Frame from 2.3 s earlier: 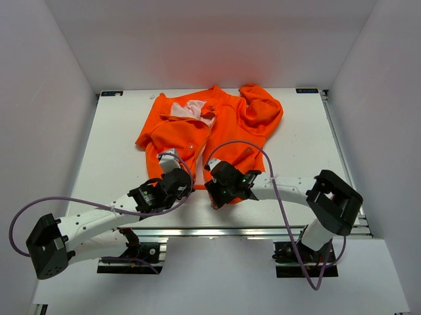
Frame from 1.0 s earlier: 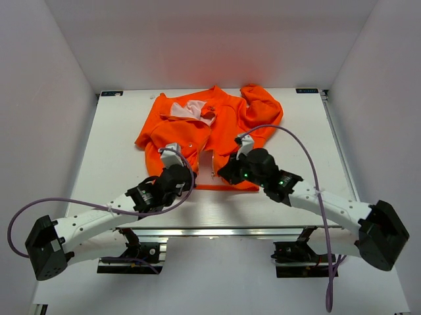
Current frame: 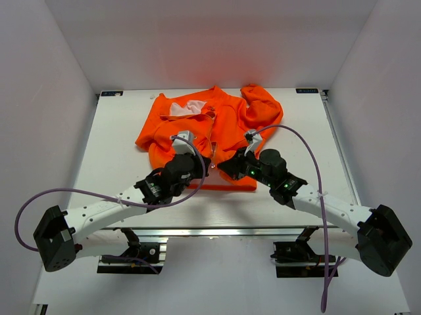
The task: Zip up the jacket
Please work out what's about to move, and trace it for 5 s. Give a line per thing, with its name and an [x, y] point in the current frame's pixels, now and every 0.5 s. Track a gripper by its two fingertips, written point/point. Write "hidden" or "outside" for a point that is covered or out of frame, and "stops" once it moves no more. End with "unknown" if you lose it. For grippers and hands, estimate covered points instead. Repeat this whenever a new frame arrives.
robot's left gripper: [209, 159]/[209, 159] [210, 159]/[210, 159] [210, 159]/[210, 159] [211, 159]/[211, 159] [212, 160]/[212, 160] [213, 159]/[213, 159] [212, 159]/[212, 159] [213, 160]/[213, 160] [213, 162]/[213, 162] [214, 166]/[214, 166] [212, 168]/[212, 168]

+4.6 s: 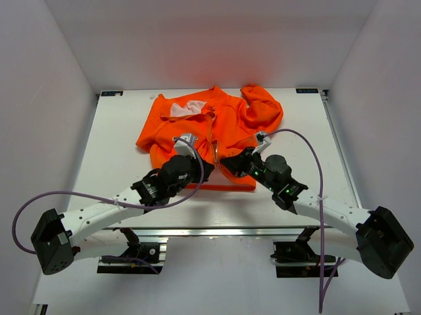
orange jacket: [209, 135] [209, 135] [210, 135] [210, 136] [210, 136] [210, 136] [210, 136] [211, 136] [211, 137] [211, 139] [209, 150]
robot's left gripper: [214, 167]/[214, 167] [212, 170]/[212, 170] [216, 168]/[216, 168] [217, 167]/[217, 167] [218, 168]/[218, 168] [217, 166]/[217, 166] [218, 164]/[218, 164] [218, 168]/[218, 168] [215, 176]/[215, 176] [210, 189]/[210, 189] [202, 214]/[202, 214]
robot's right gripper: [221, 159]/[221, 159] [218, 162]/[220, 161] [221, 168]/[233, 165] [217, 184]/[229, 179] [217, 173]/[227, 172] [218, 170]/[226, 170] [220, 168]/[220, 168] [222, 170]/[222, 170] [223, 180]/[223, 180] [222, 178]/[222, 178] [217, 159]/[217, 159]

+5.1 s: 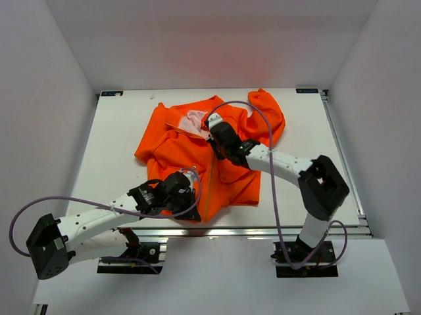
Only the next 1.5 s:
robot's left gripper: [200, 220]/[200, 220] [195, 227]/[195, 227] [185, 220]/[206, 218] [143, 150]/[163, 139]
robot's right gripper: [219, 149]/[219, 149] [223, 98]/[223, 98] [219, 93]/[236, 88] [279, 88]/[299, 94]

